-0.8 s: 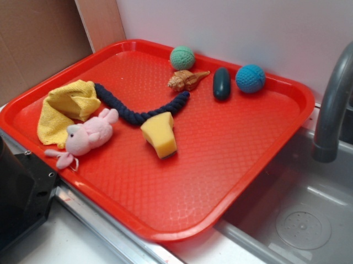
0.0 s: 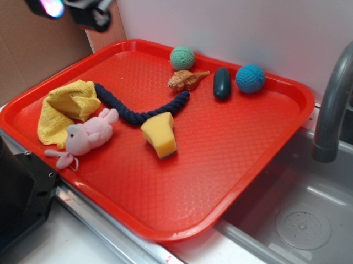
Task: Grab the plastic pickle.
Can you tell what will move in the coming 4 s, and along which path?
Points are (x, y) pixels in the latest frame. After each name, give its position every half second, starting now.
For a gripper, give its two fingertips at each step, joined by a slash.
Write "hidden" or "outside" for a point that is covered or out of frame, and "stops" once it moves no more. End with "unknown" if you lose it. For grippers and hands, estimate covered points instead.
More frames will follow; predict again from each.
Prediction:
dark green plastic pickle: (222, 84) (222, 84) (222, 84) (222, 84) (222, 84) (223, 83) (224, 83) (198, 51) (183, 32)
robot's right gripper: (50, 20)/(87, 29) (125, 39)/(154, 55) (140, 46)/(167, 63) (152, 54)/(181, 71) (185, 68)/(216, 85) (208, 79)/(237, 96) (209, 90)/(234, 105) (188, 83)/(203, 94) (142, 16)/(156, 25)

